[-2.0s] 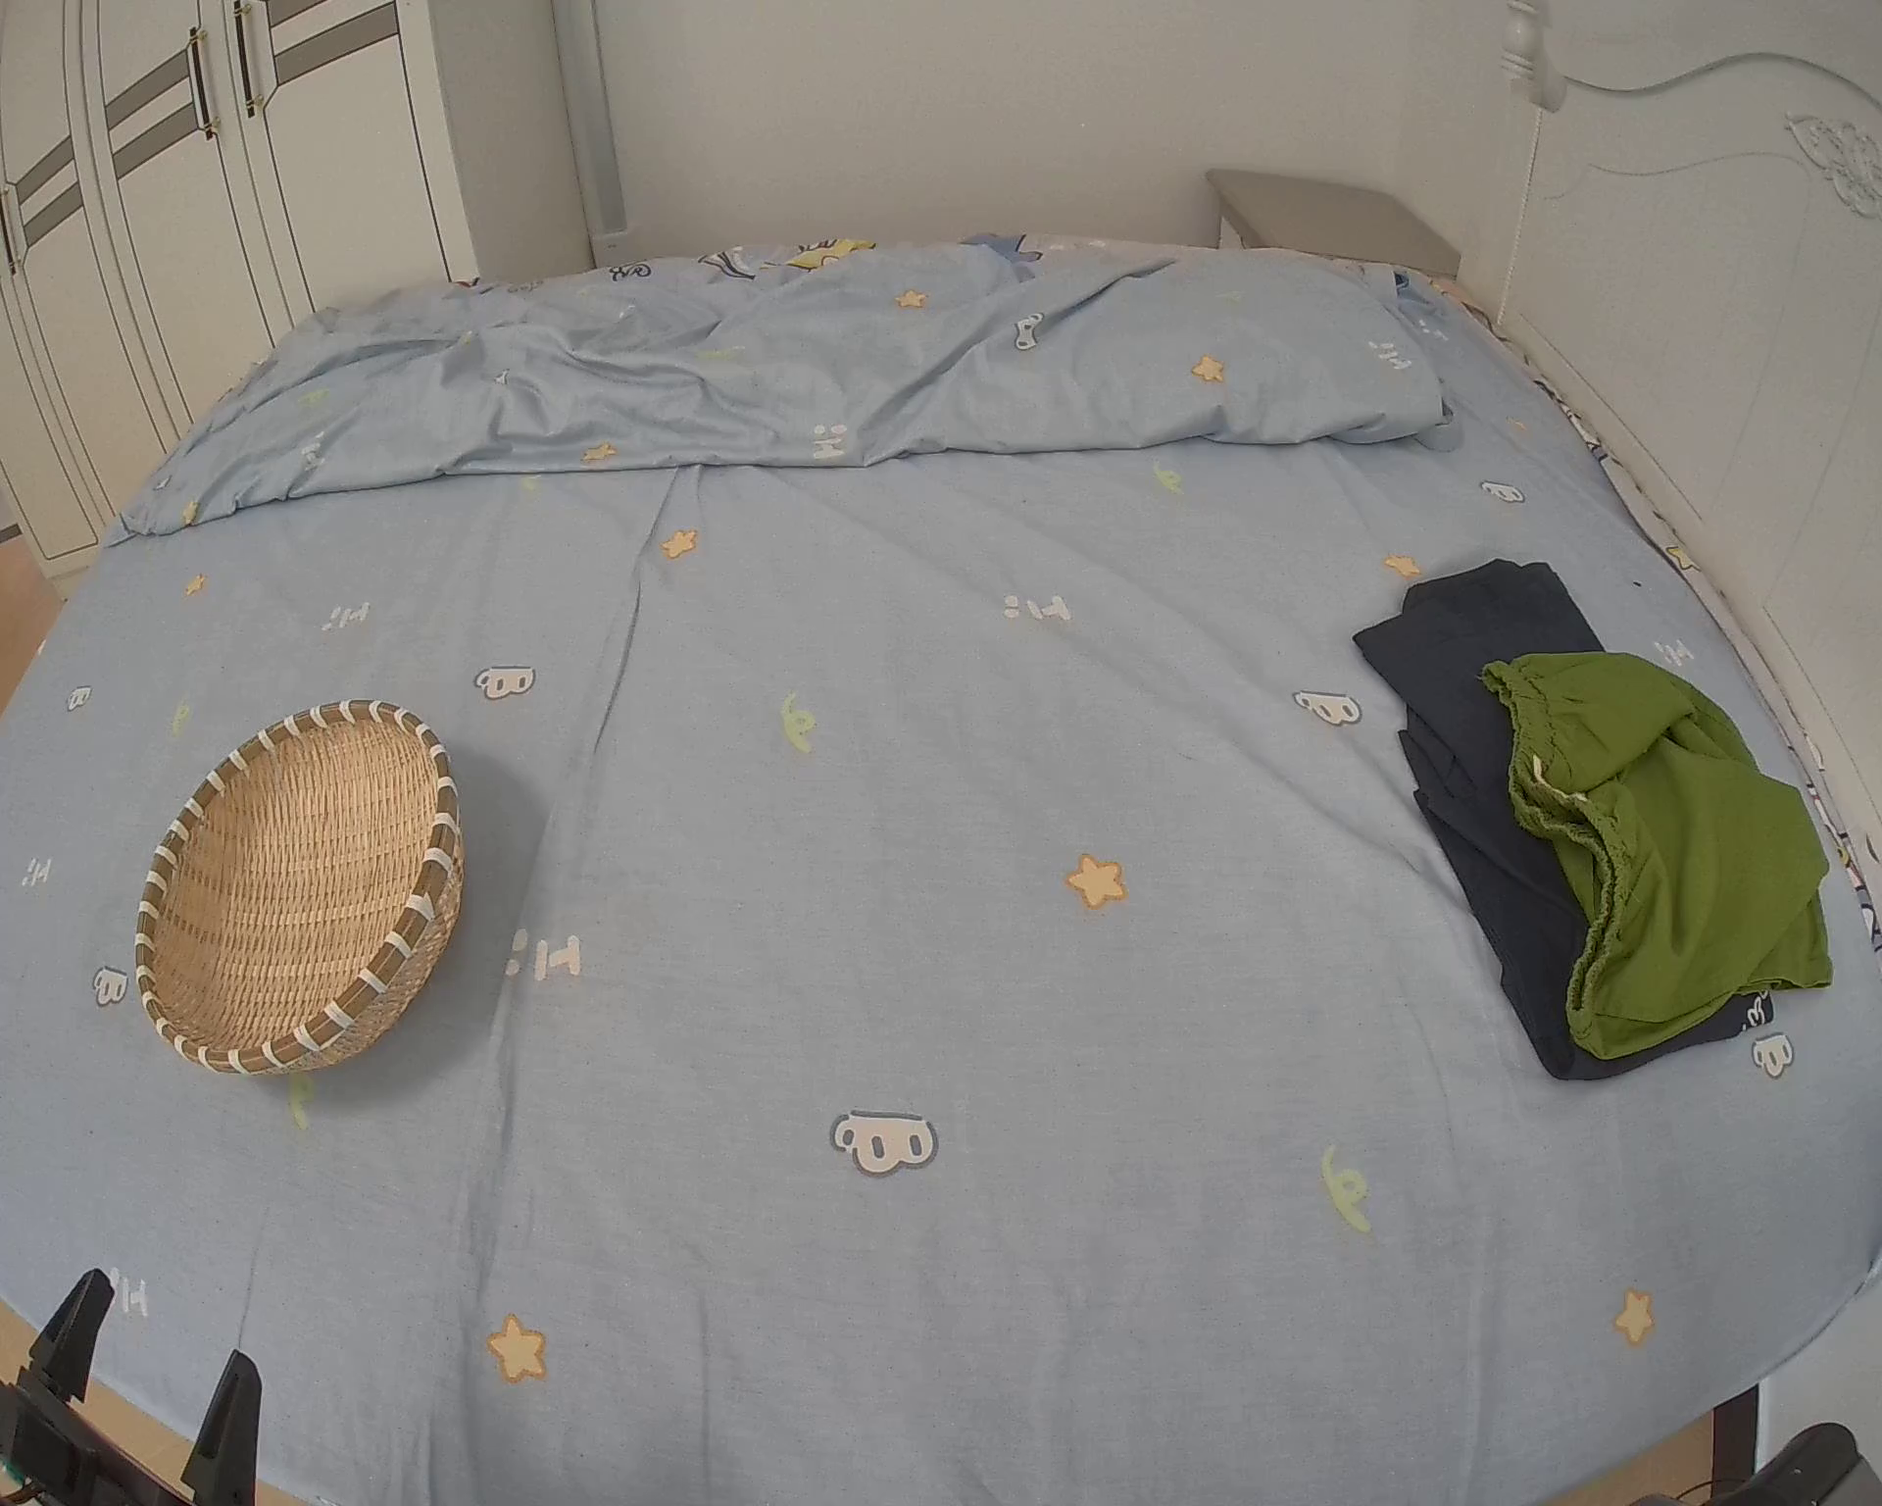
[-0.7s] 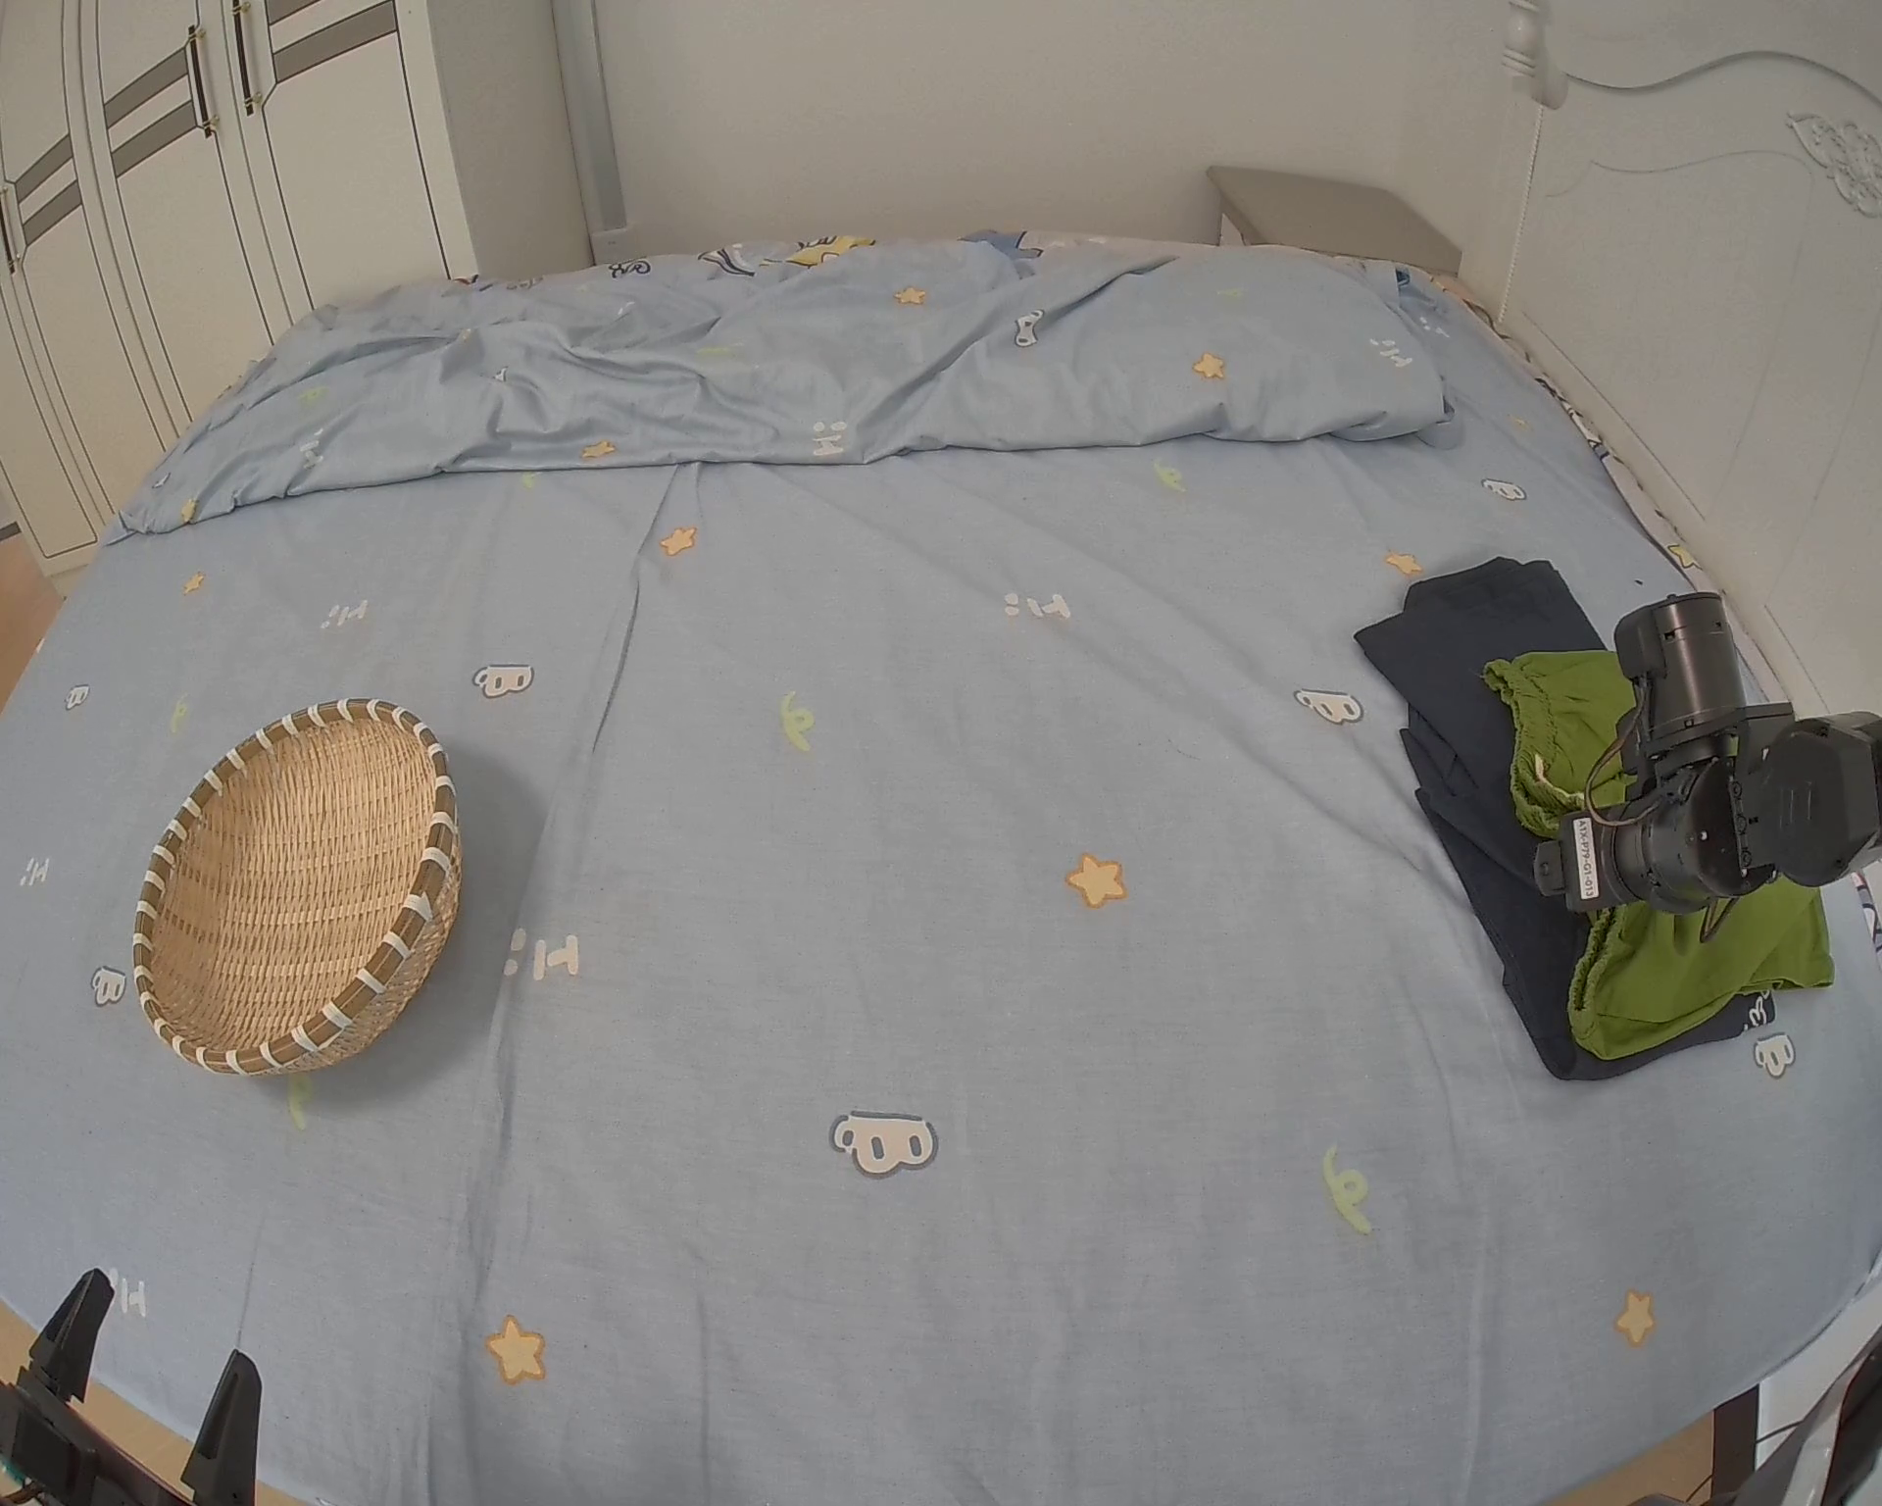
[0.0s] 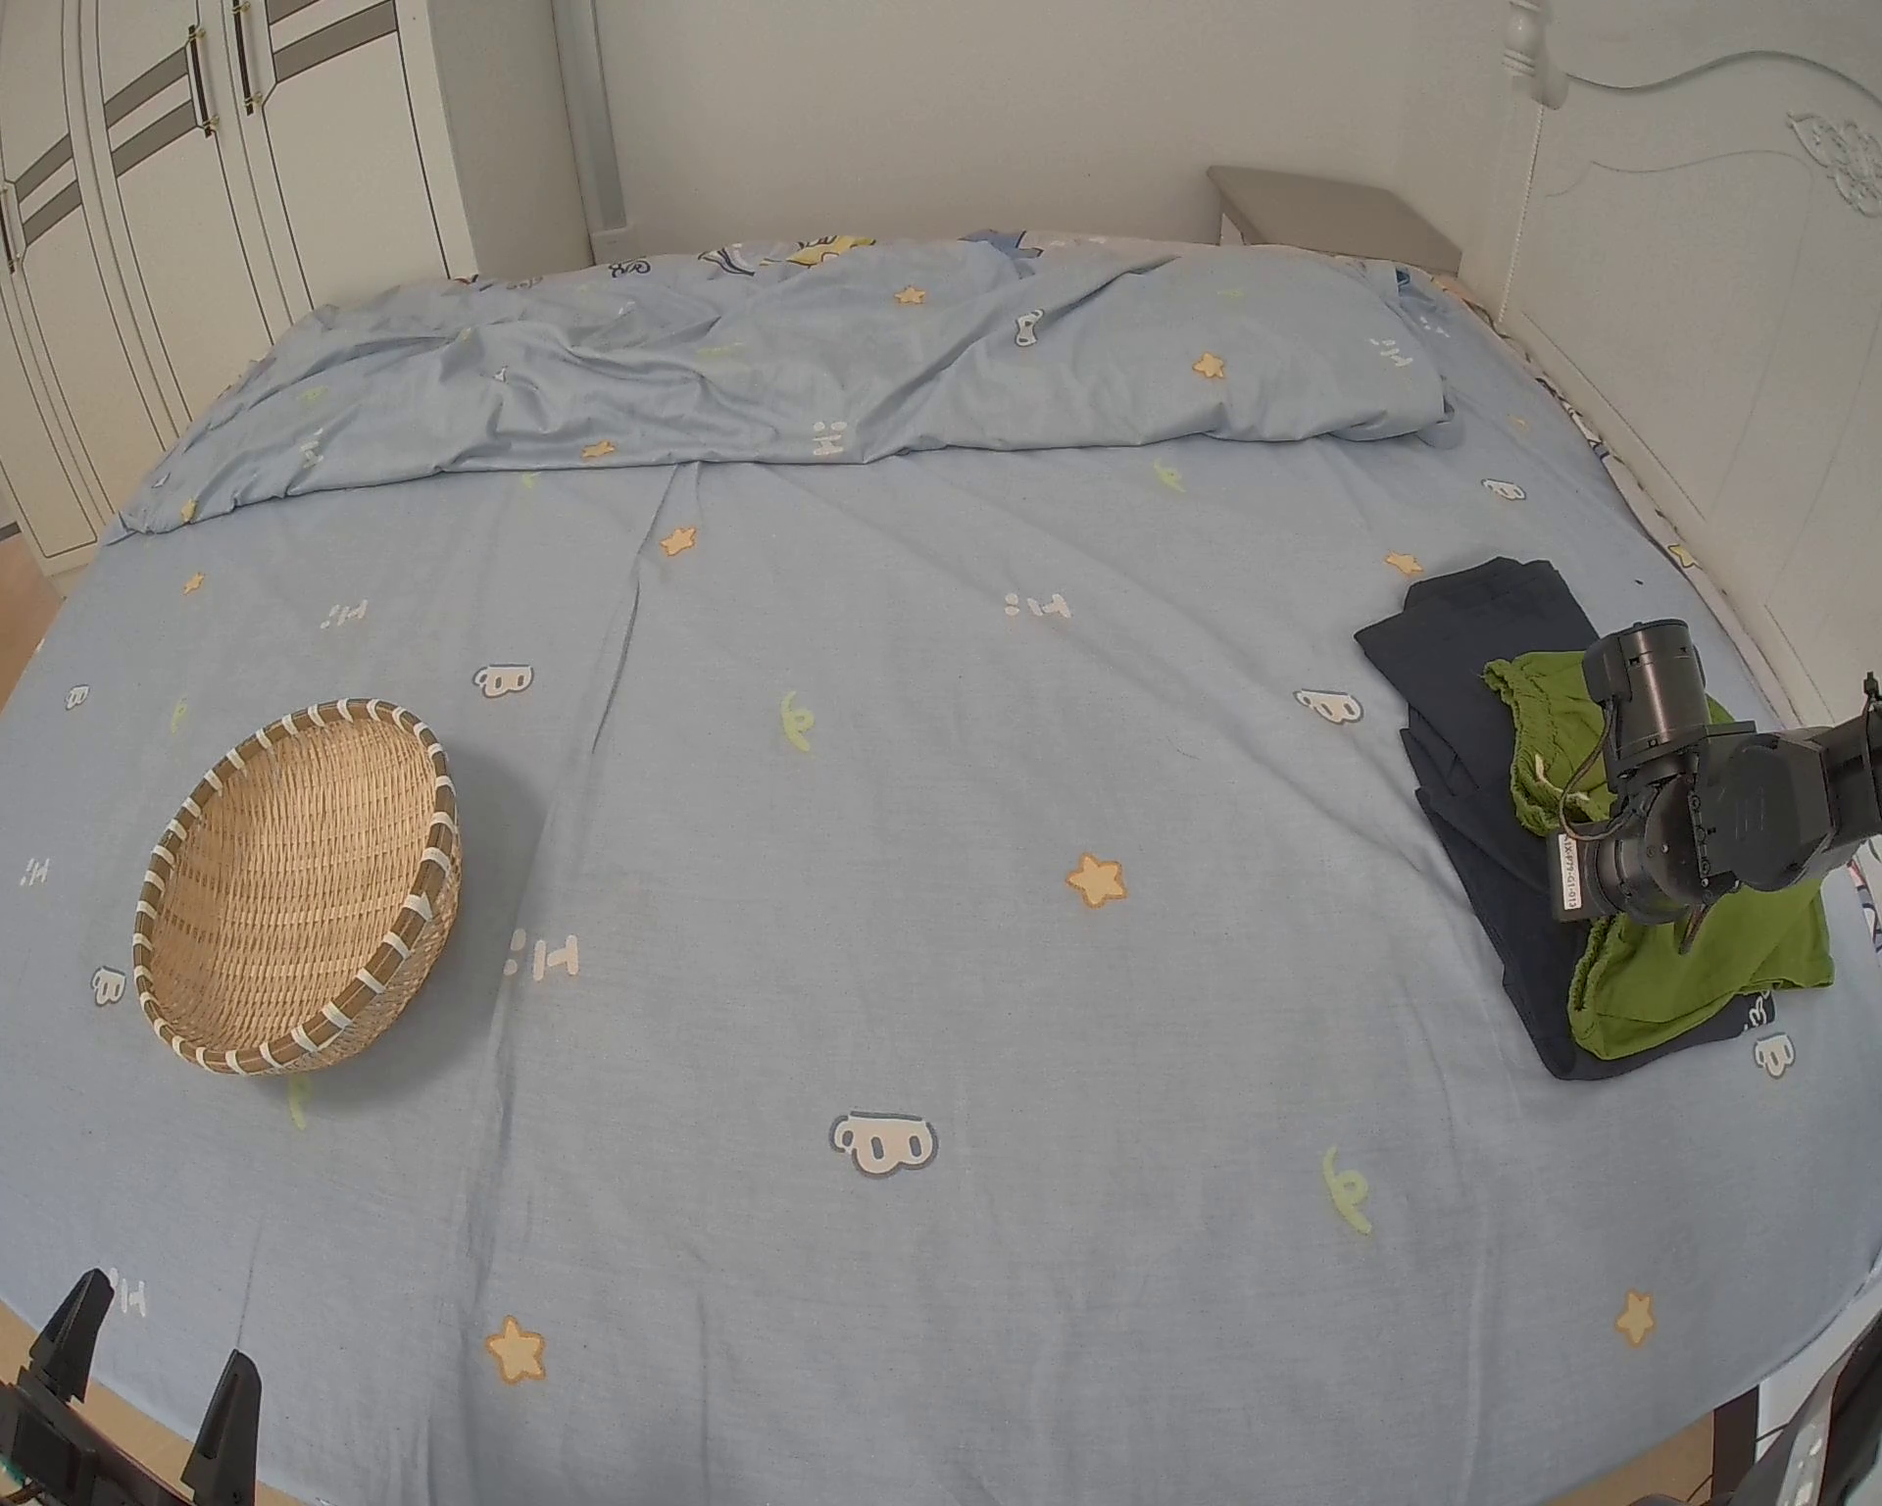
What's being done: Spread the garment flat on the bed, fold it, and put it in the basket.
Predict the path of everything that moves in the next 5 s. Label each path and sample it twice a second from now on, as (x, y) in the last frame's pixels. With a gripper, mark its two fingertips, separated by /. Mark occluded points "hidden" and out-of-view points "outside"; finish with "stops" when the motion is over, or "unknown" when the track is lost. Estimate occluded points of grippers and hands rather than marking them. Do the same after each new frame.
green drawstring shorts: (1664, 847) (1667, 841) (1639, 837) (1514, 906) (1214, 1006) (1159, 1038) stops
robot's left gripper: (96, 1265)/(231, 1348) (96, 1265)/(231, 1348) (96, 1265)/(231, 1348) (96, 1265)/(231, 1348) (96, 1265)/(231, 1348) (96, 1264)/(233, 1349) outside/(106, 1280) (141, 1082)/(238, 1173) (408, 1099)/(492, 1132) (544, 1110)/(611, 1093) (603, 1109)/(632, 1100)
robot's right gripper: (1570, 880)/(1622, 869) (1592, 867)/(1606, 865) (1518, 735)/(1535, 736) (1281, 744)/(1303, 750) (842, 736)/(871, 742) (641, 889)/(866, 905) (657, 892)/(899, 917) (1082, 847)/(1264, 915) (1351, 915)/(1461, 982) (1428, 964)/(1516, 1024) (1432, 981)/(1519, 1038)

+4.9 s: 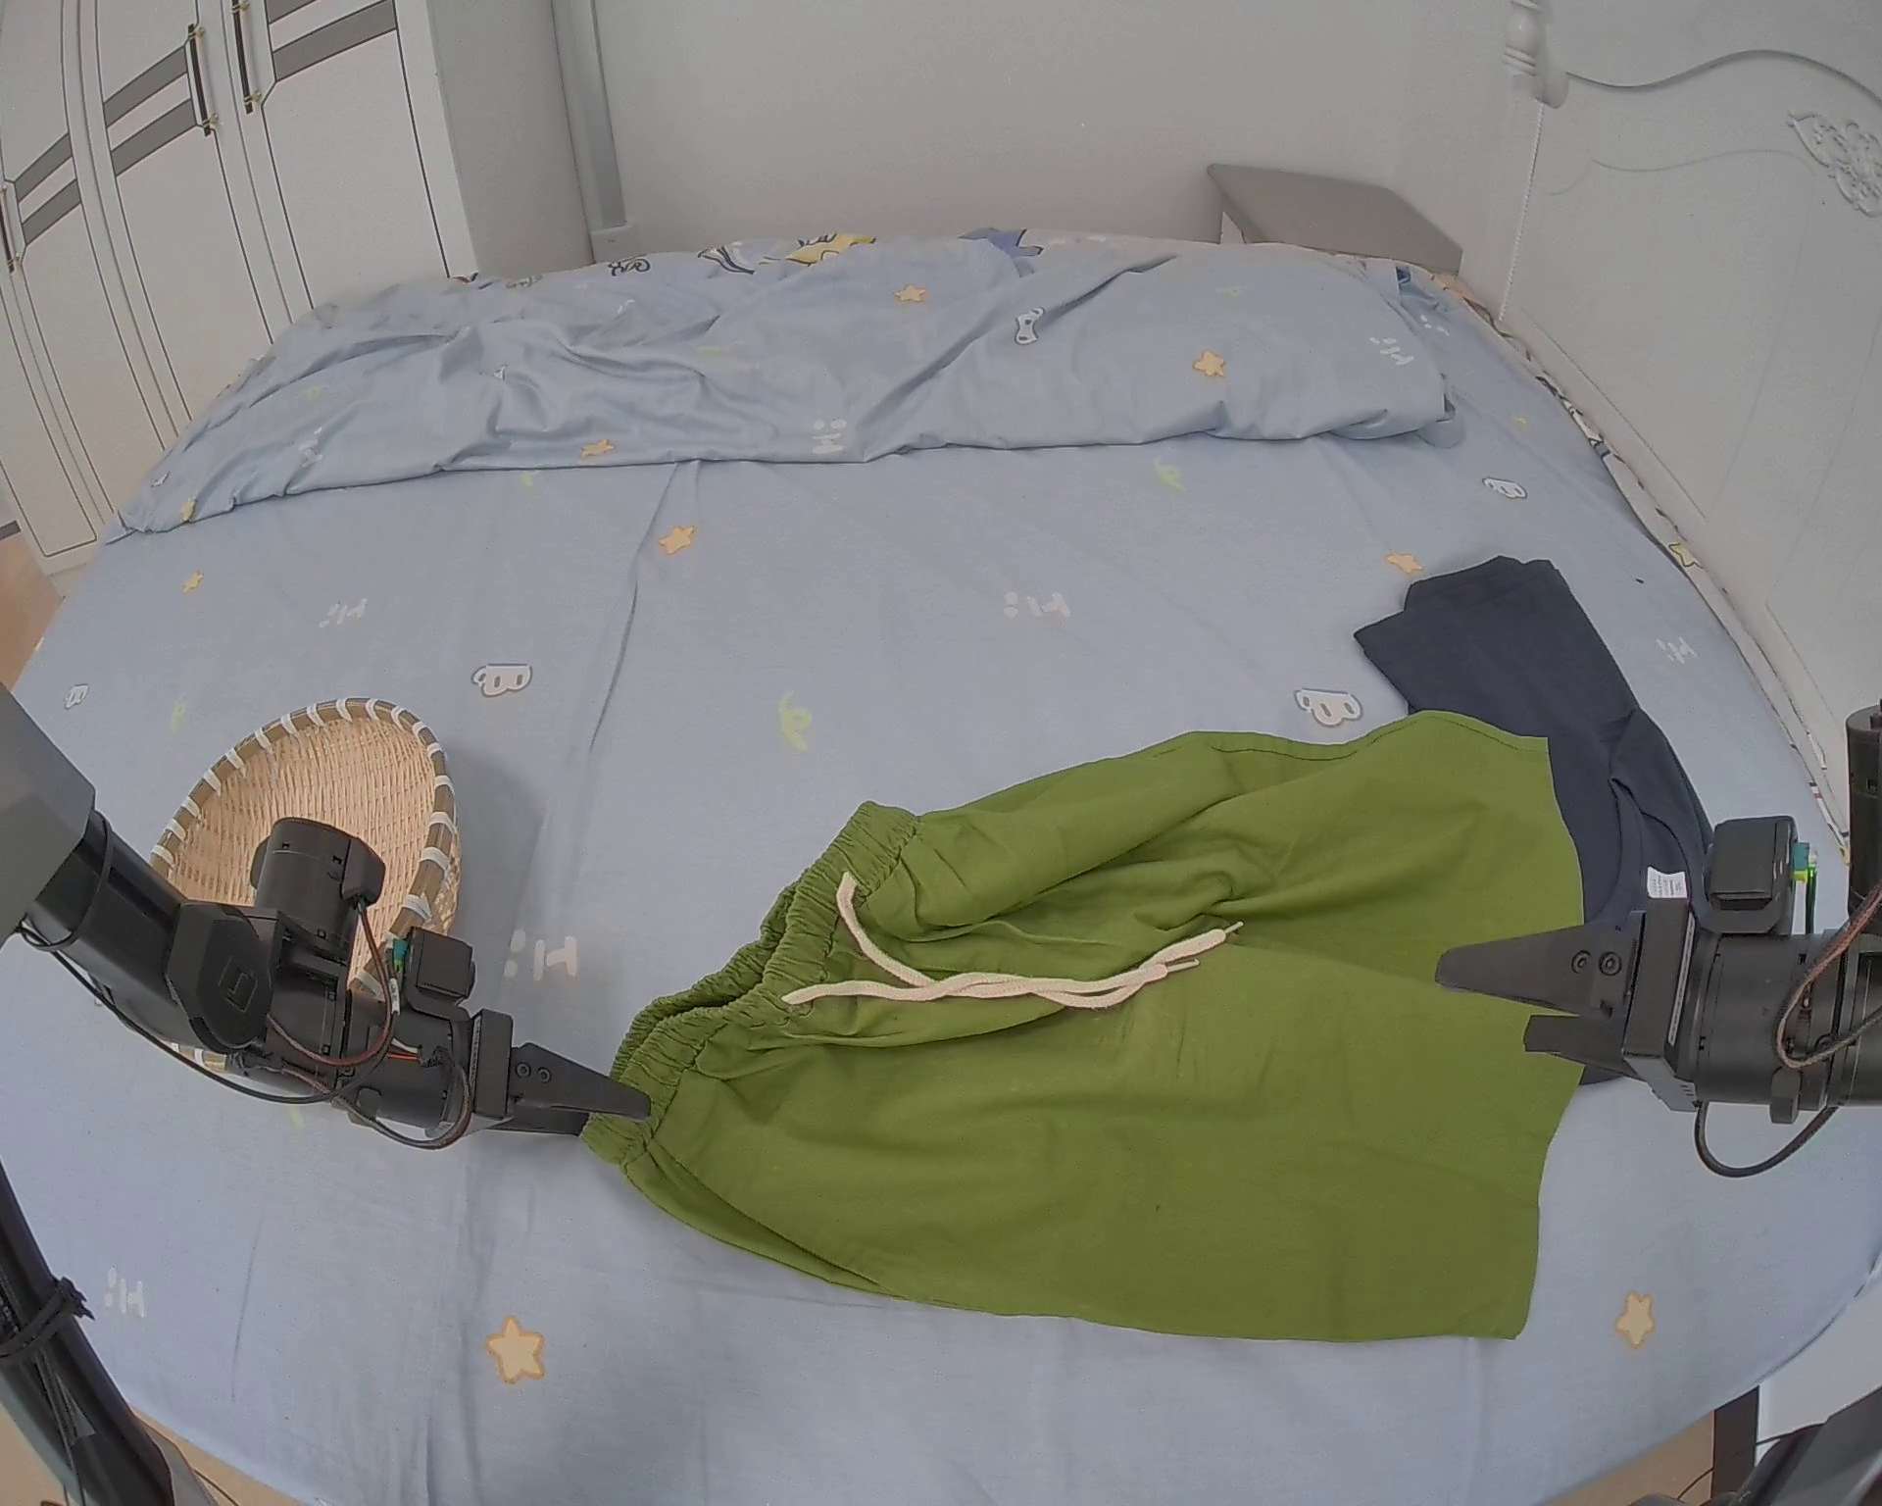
green drawstring shorts: (1159, 1038) (1159, 1038) (1149, 1038) (1144, 1039) (1141, 1040) (1138, 1041) (1095, 1069) (1052, 1098) (1012, 1125) (1006, 1137) (982, 1153)
robot's left gripper: (582, 1111)/(637, 1094) (622, 1116)/(629, 1114) (584, 1111)/(590, 1109) (581, 1109)/(587, 1106) (580, 1102)/(585, 1099) (570, 1096)/(575, 1093) (546, 1088)/(552, 1085) (430, 1198)/(435, 1194) (419, 1350)/(425, 1349) (436, 1374)/(443, 1374) (415, 1403)/(490, 1407)
robot's right gripper: (1434, 973)/(1520, 1031) (1416, 1107)/(1511, 1144) (1449, 1276)/(1529, 1278) (1431, 1276)/(1504, 1281) (1410, 1326)/(1466, 1335) (1429, 1335)/(1456, 1343) (1448, 1335)/(1452, 1336) (1446, 1339)/(1450, 1340) (1456, 1342)/(1461, 1343) (1461, 1376)/(1466, 1376) (1431, 1378)/(1493, 1377)

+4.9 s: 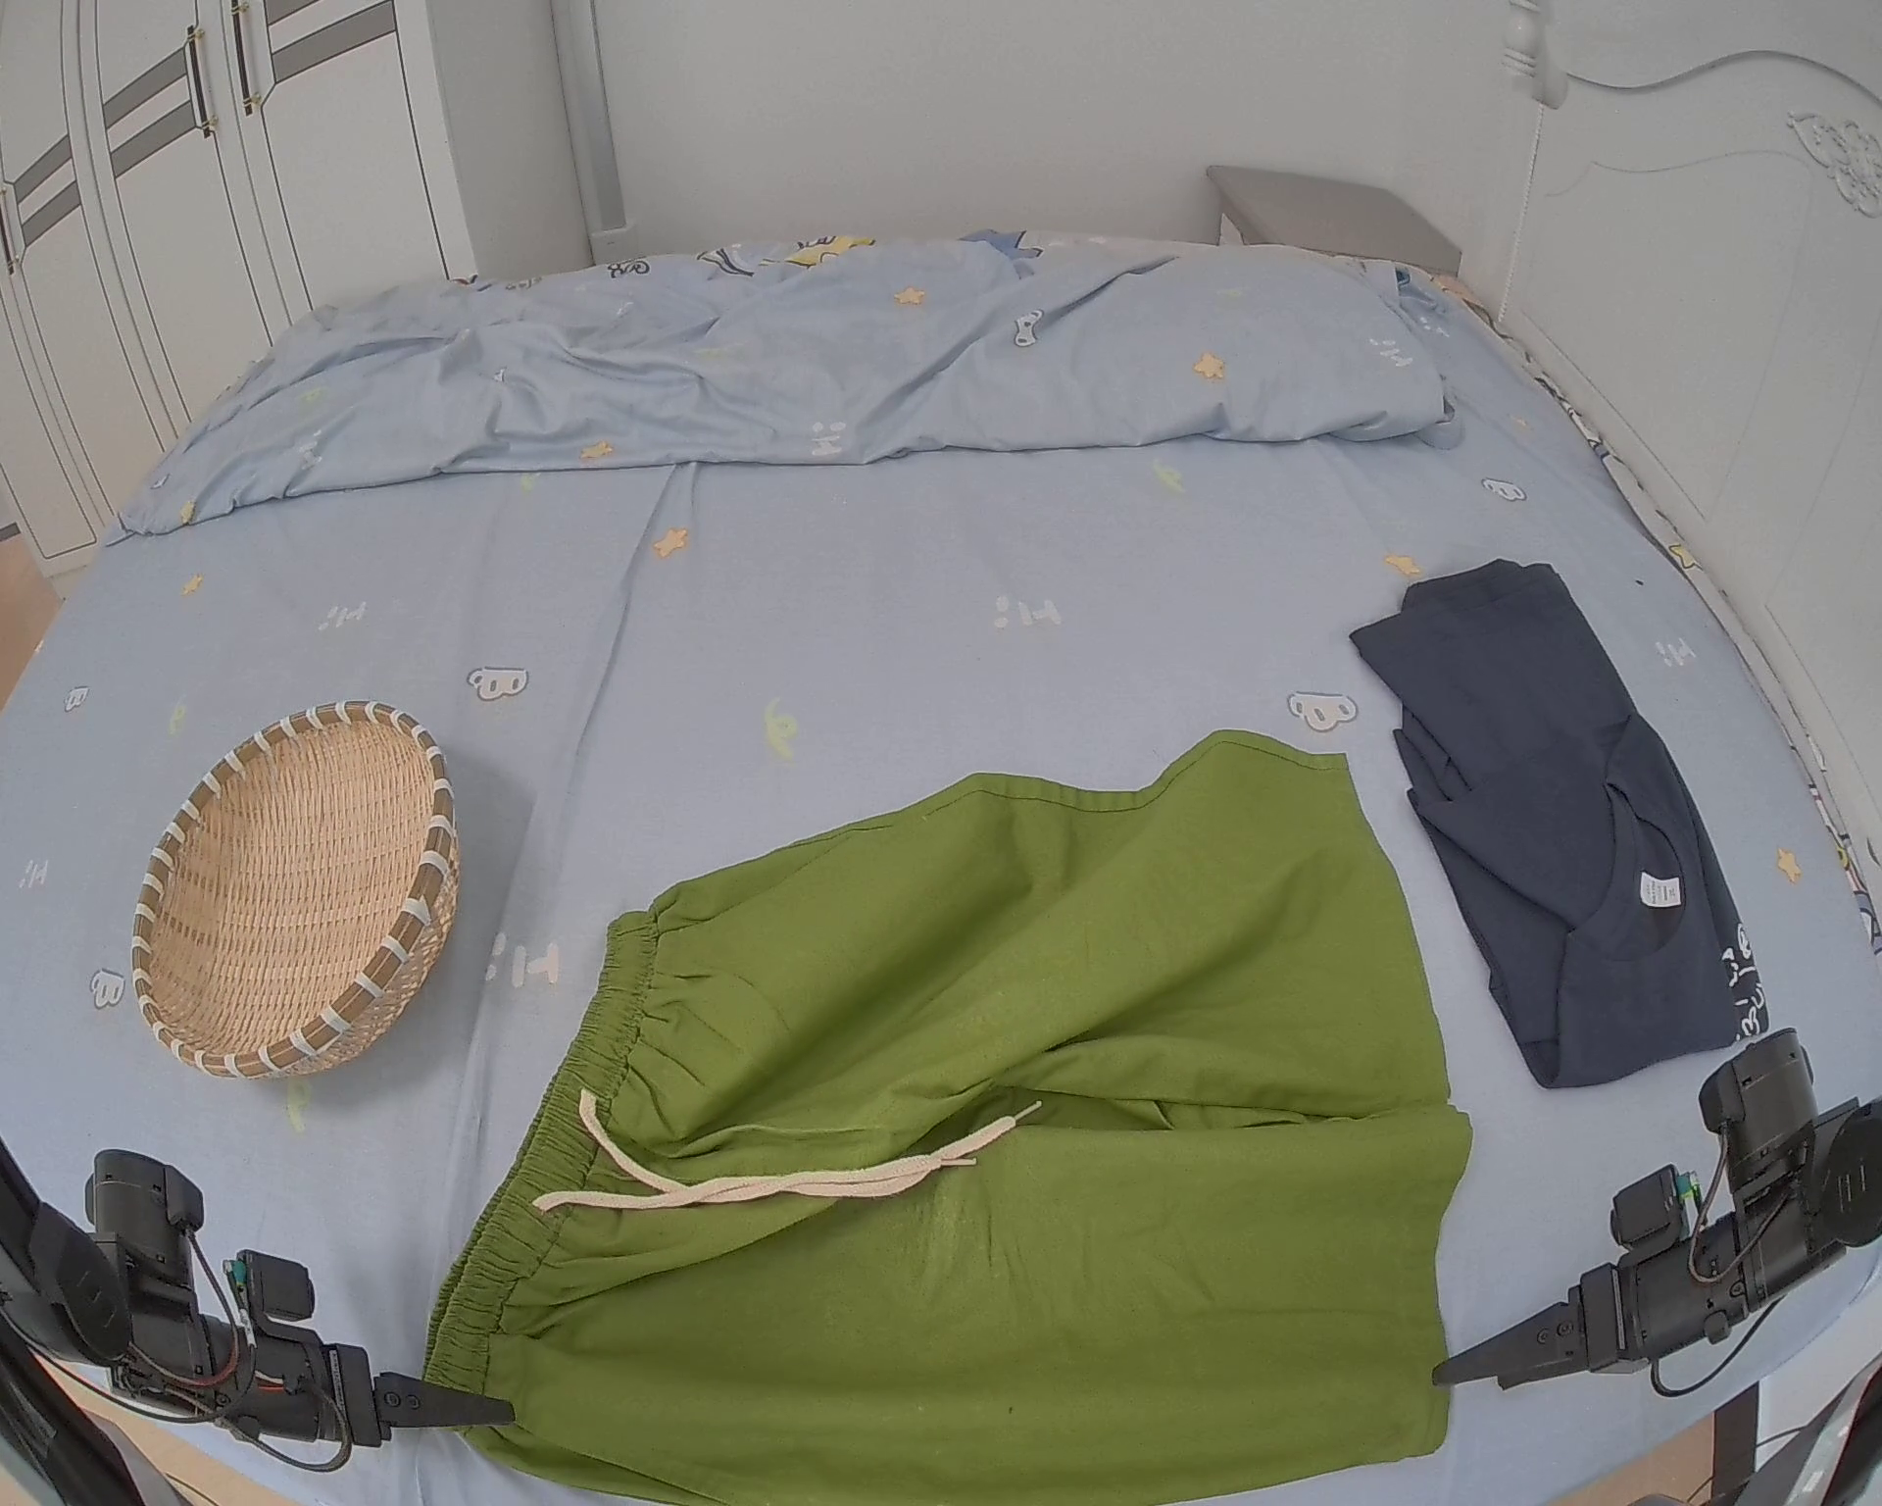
green drawstring shorts: (982, 1153) (982, 1153) (982, 1153) (982, 1153) (982, 1153) (982, 1153) (982, 1153) (982, 1150) (972, 1135) (961, 1121) (959, 1118)
robot's left gripper: (420, 1405)/(493, 1408) (392, 1425)/(469, 1427) (345, 1121)/(405, 1085) (512, 777)/(601, 691) (587, 865)/(677, 789) (603, 920)/(693, 855) (617, 942)/(707, 879) (644, 898)/(655, 890) (601, 809)/(611, 800) (579, 791)/(589, 782) (570, 788)/(581, 779)
robot's right gripper: (1430, 1379)/(1492, 1378) (1447, 1351)/(1506, 1343) (1504, 1097)/(1554, 1090) (1491, 703)/(1539, 720) (1410, 712)/(1472, 731) (1401, 724)/(1464, 743) (1403, 721)/(1466, 741) (1402, 723)/(1465, 742) (1379, 667)/(1444, 691) (1317, 705)/(1384, 727) (1288, 747)/(1354, 766)

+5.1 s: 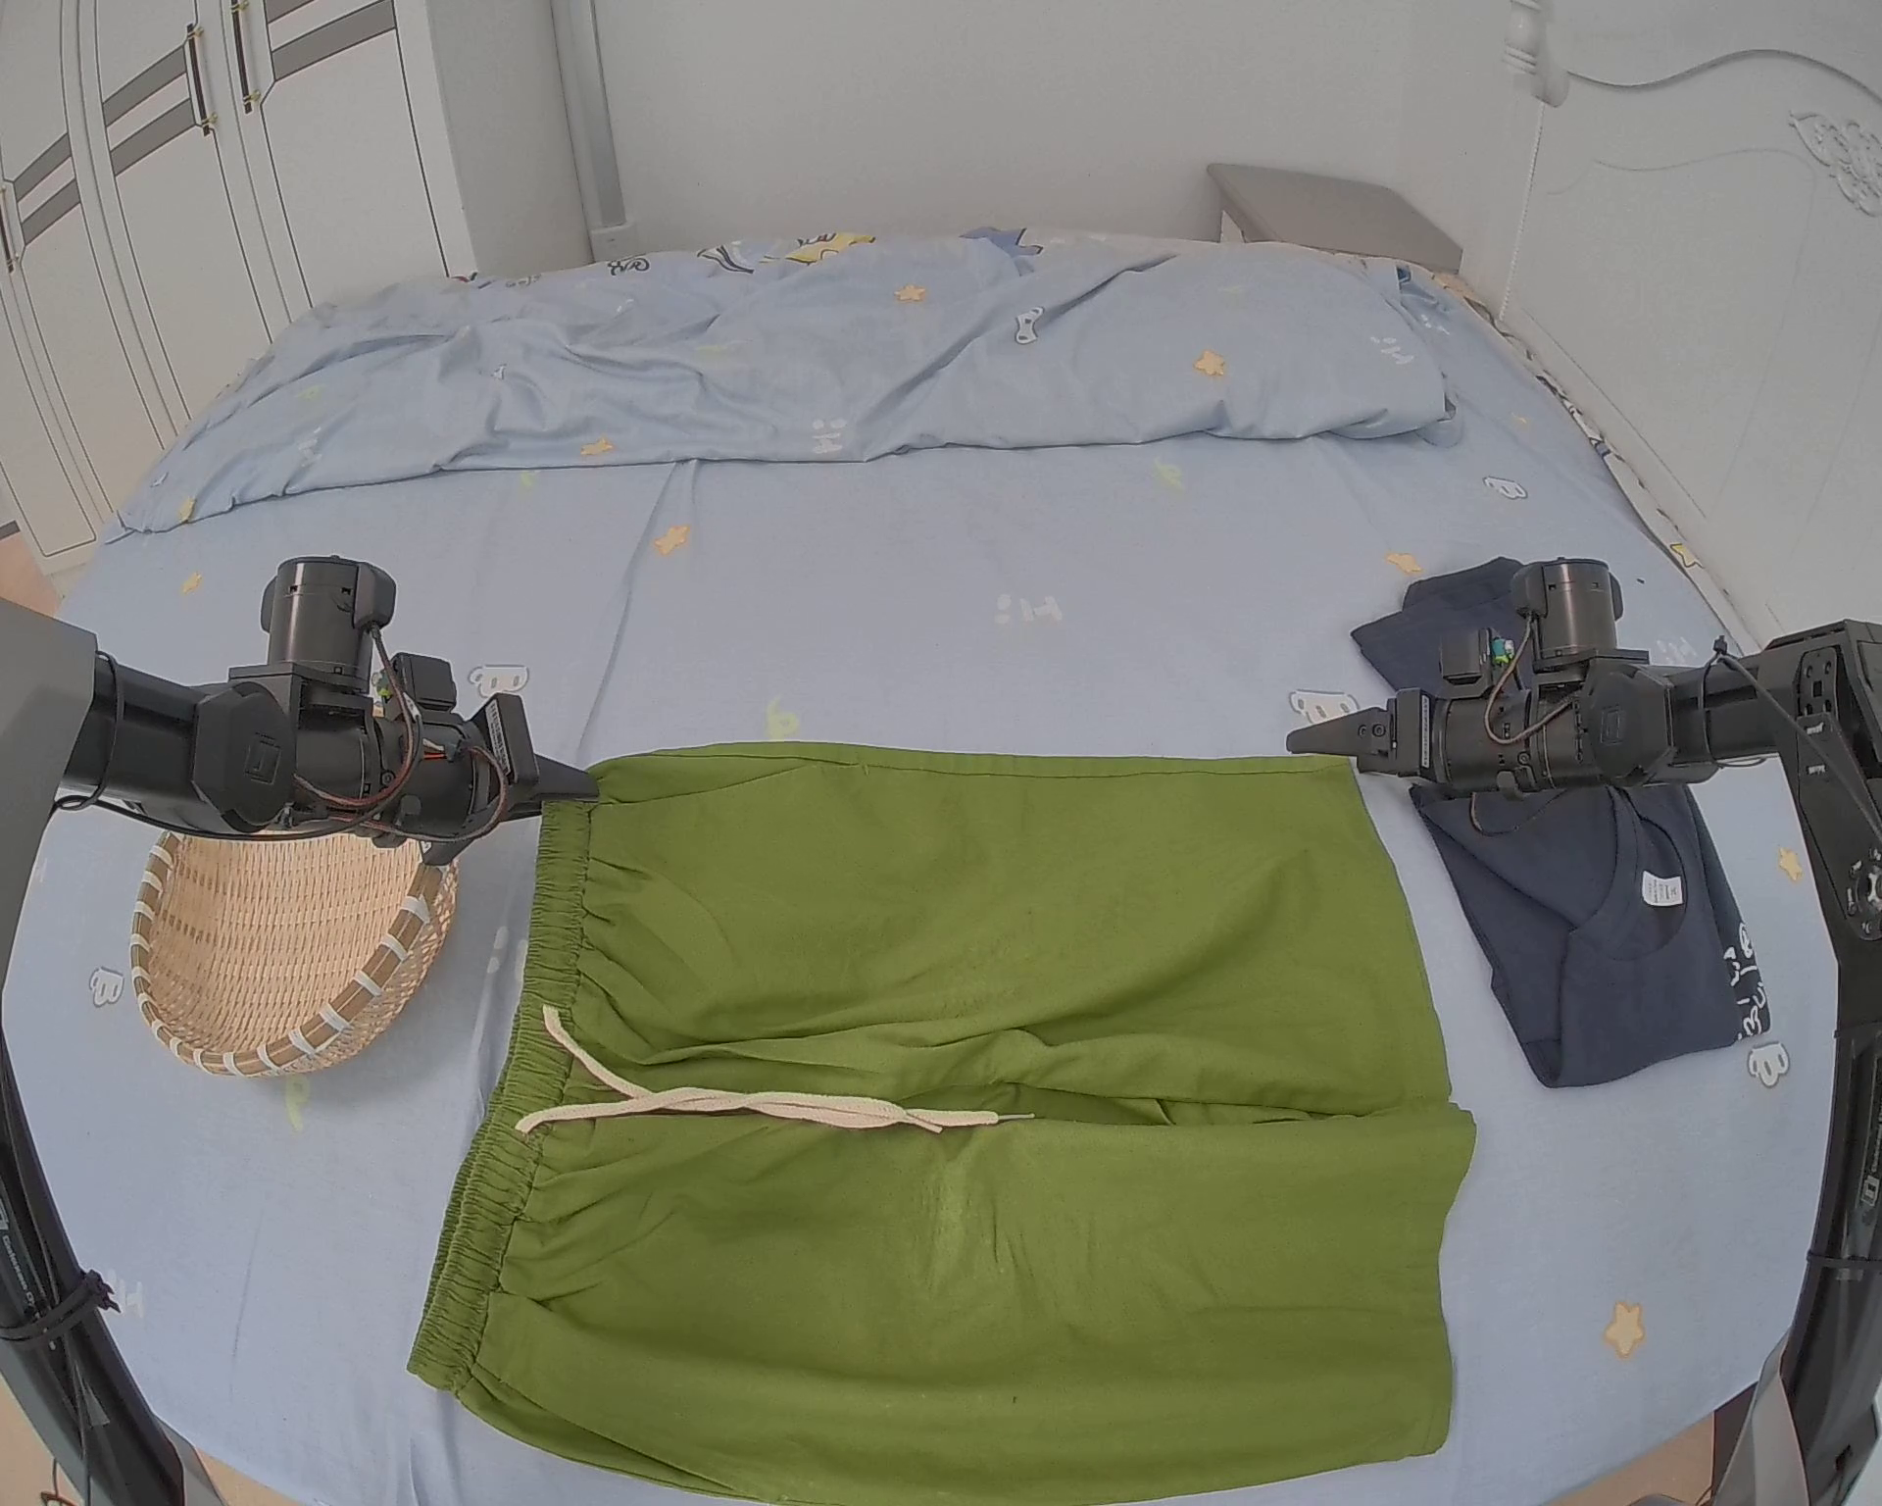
green drawstring shorts: (959, 1118) (959, 1118) (954, 1110) (943, 1083) (939, 1086) (940, 1071) (946, 1038) (941, 1049) stops
woven wicker basket: (294, 885) (294, 885) (289, 885) (274, 885) (264, 883) stops
robot's left gripper: (570, 788)/(581, 779) (573, 790)/(583, 781) (566, 790)/(577, 782) (534, 764)/(544, 755) (523, 757)/(533, 748) (530, 767)/(540, 758) (530, 768)/(539, 760) (520, 765)/(534, 754) (492, 794)/(576, 729) stops
robot's right gripper: (1284, 748)/(1351, 767) (1295, 765)/(1324, 774) (1309, 752)/(1314, 753) (1294, 642)/(1299, 643) (1263, 786)/(1268, 789) (1265, 590)/(1271, 591) (1271, 510)/(1277, 511) (1270, 555)/(1276, 556) (1224, 570)/(1305, 590) (1262, 712)/(1343, 738) (1303, 809)/(1378, 845)

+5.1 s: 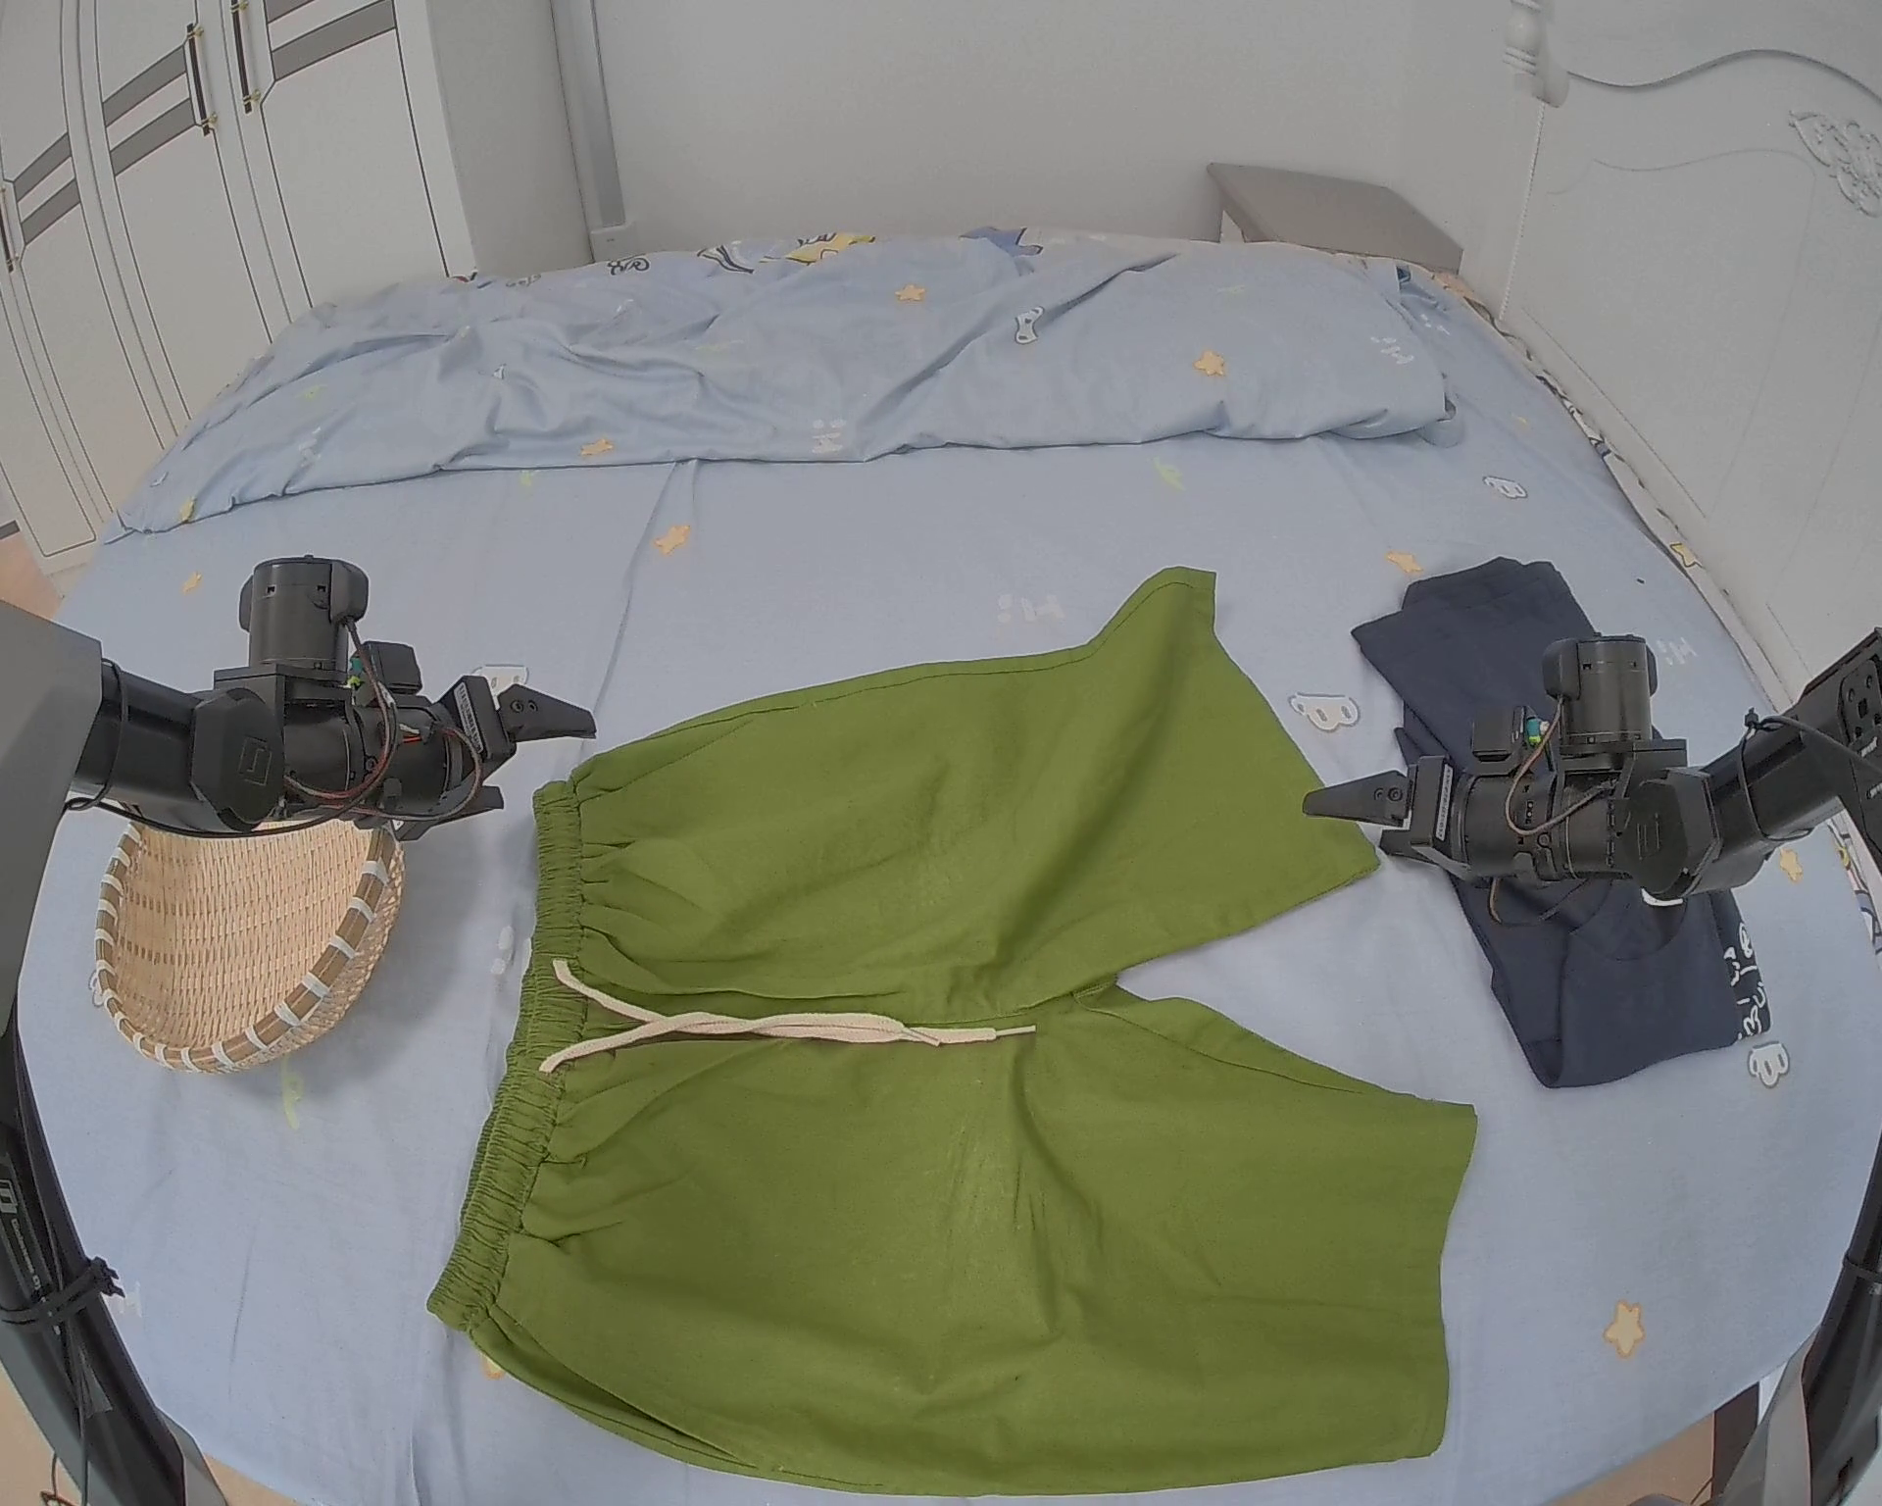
robot's left gripper: (492, 788)/(578, 719) (498, 789)/(584, 721) (498, 790)/(585, 723) (498, 790)/(585, 722) (499, 794)/(586, 726) (552, 880)/(649, 809) (579, 1044)/(688, 984) (585, 1042)/(696, 985) (623, 1091)/(736, 1038) stops
robot's right gripper: (1298, 810)/(1371, 847) (1278, 823)/(1351, 859) (1320, 858)/(1326, 861) (1377, 901)/(1382, 904) (1359, 900)/(1431, 935) (1414, 1023)/(1484, 1054) (1395, 1162)/(1462, 1184) (1362, 1121)/(1427, 1140) (1348, 1108)/(1406, 1144) (1358, 1078)/(1413, 1126) (1374, 1086)/(1397, 1106)

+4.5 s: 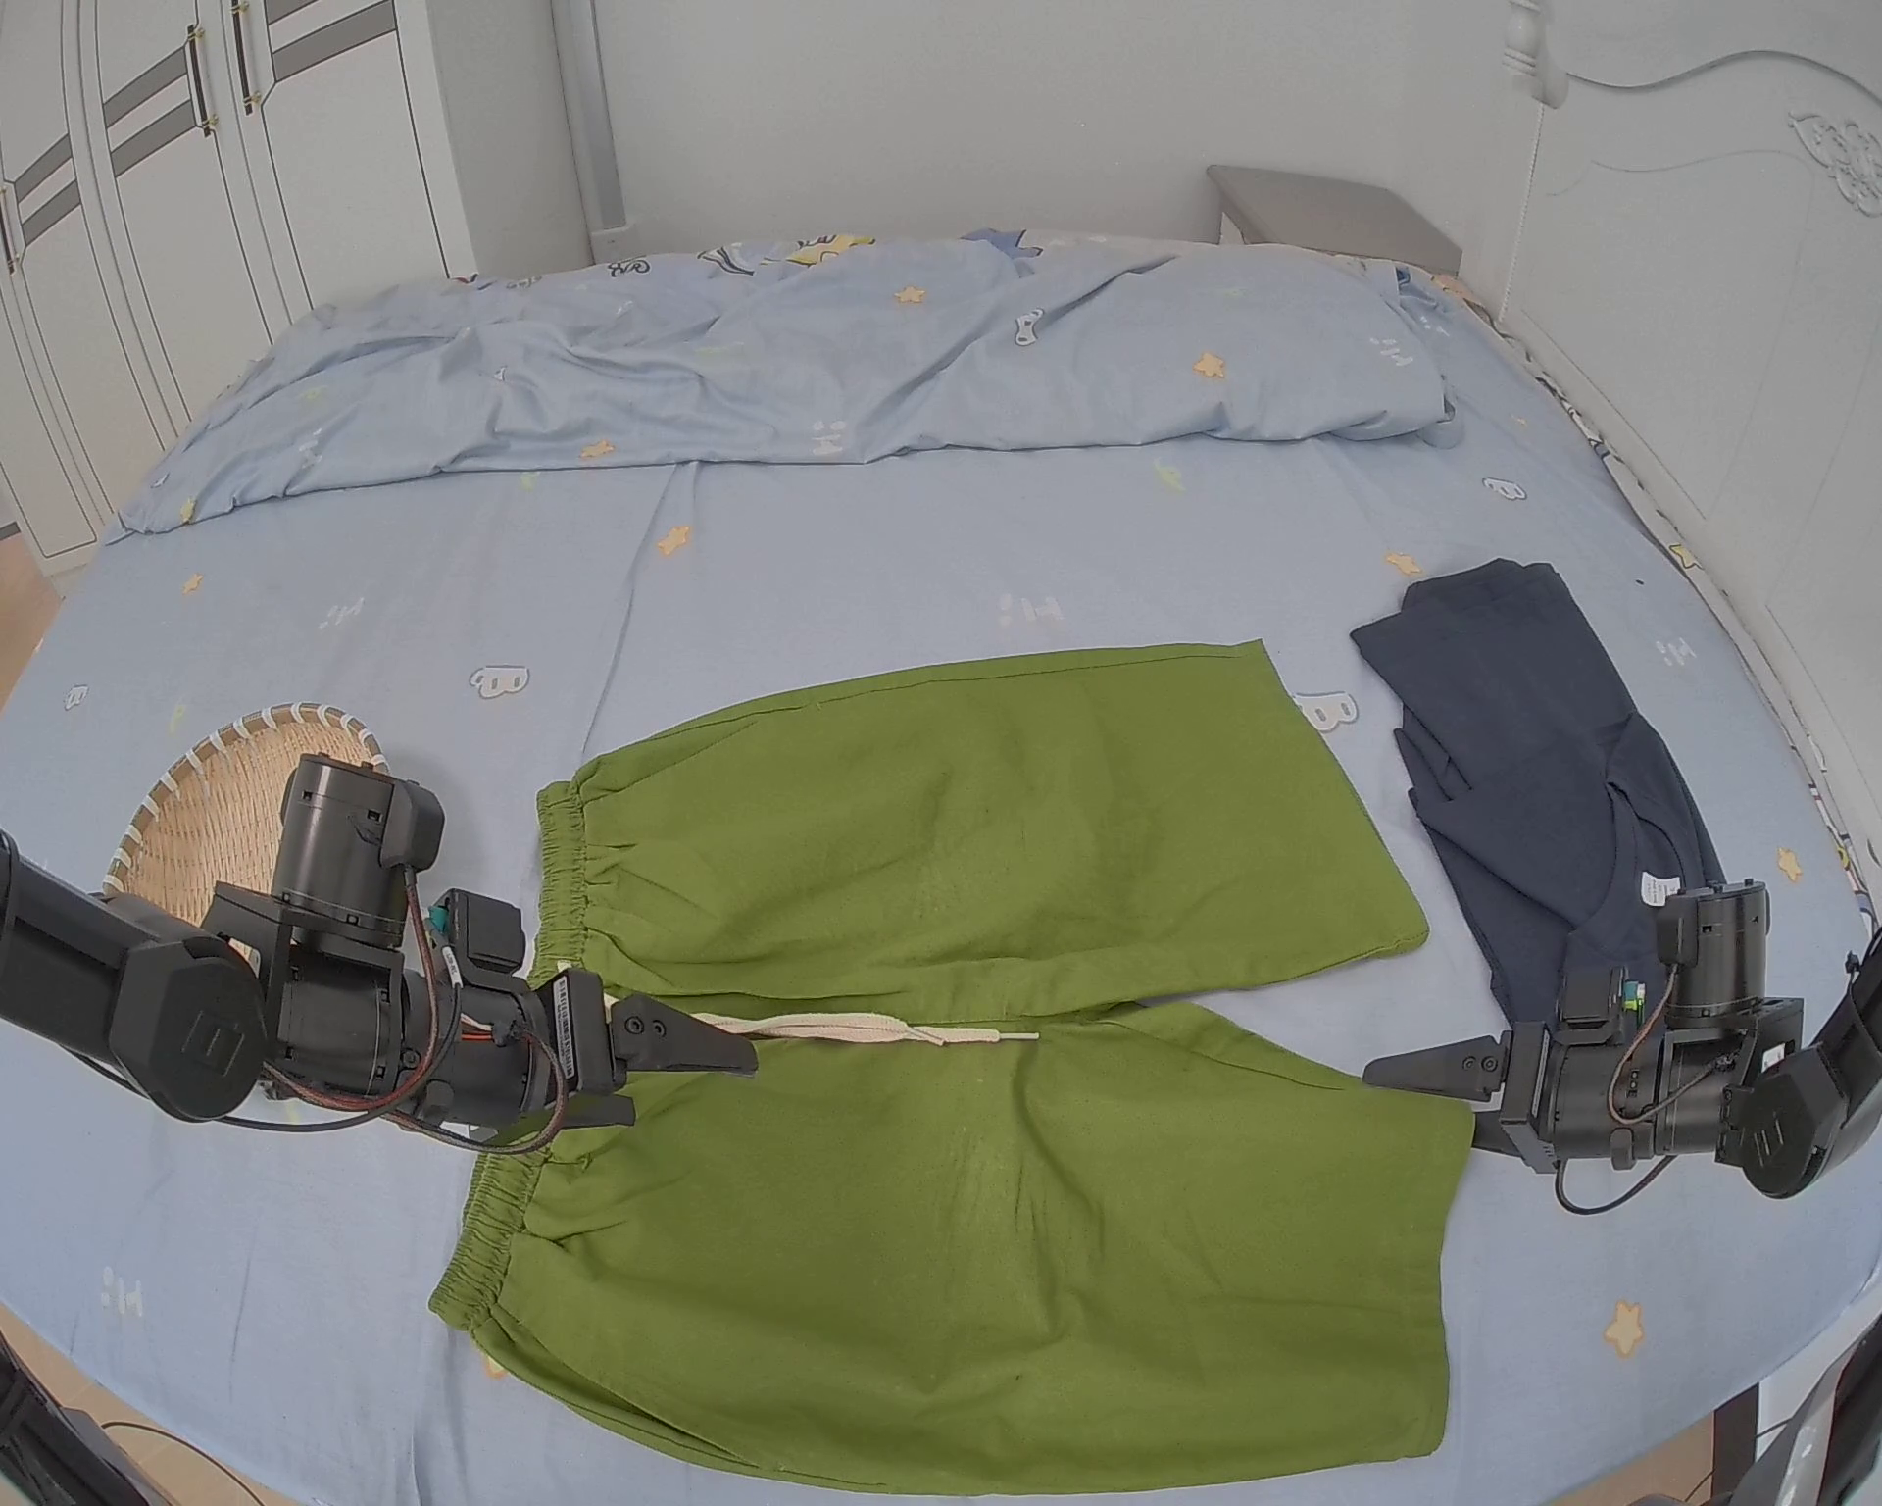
robot's left gripper: (627, 1098)/(740, 1046) (628, 1099)/(741, 1048) (628, 1102)/(741, 1050) (628, 1102)/(741, 1050) (614, 1096)/(725, 1041) (513, 1218)/(604, 1159) (453, 1268)/(536, 1216) (442, 1282)/(529, 1246) (481, 1324)/(573, 1297) (491, 1290)/(558, 1257) (499, 1270)/(507, 1266)
robot's right gripper: (1358, 1078)/(1413, 1126) (1374, 1086)/(1397, 1106) (1397, 1060)/(1402, 1063) (1405, 1023)/(1410, 1026) (1378, 985)/(1432, 1011) (1423, 959)/(1471, 996) (1421, 1011)/(1468, 1040) (1406, 1039)/(1454, 1063) (1401, 1044)/(1449, 1067) (1400, 1045)/(1448, 1068) (1402, 1101)/(1452, 1119)

